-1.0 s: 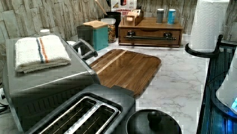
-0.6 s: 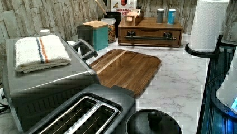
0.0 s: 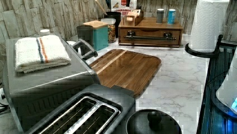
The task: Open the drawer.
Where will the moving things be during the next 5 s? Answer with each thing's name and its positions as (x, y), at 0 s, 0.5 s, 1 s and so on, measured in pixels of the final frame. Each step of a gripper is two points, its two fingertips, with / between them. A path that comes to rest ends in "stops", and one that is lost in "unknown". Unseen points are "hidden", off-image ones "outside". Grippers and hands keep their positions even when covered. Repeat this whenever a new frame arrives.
wooden drawer with metal handle: (150, 33) (150, 33) (150, 33) (150, 33) (150, 33) (150, 33) (150, 33) (150, 33) (150, 34) (150, 35) (151, 38)
black robot gripper: (110, 9)/(128, 6) (120, 14)/(131, 12) (129, 20)/(136, 16) (139, 25)/(141, 19) (144, 30)/(145, 24) (148, 38)/(148, 31) (148, 42)/(149, 35) (148, 45)/(149, 37) (148, 48)/(149, 40) (149, 50)/(150, 42) (149, 54)/(151, 46)

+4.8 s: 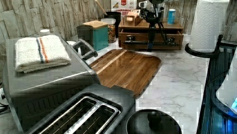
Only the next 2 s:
wooden drawer with metal handle: (151, 36) (151, 40) (151, 43) stops
black robot gripper: (149, 51)/(150, 44) (149, 58)/(151, 49) (149, 62)/(151, 53) stops

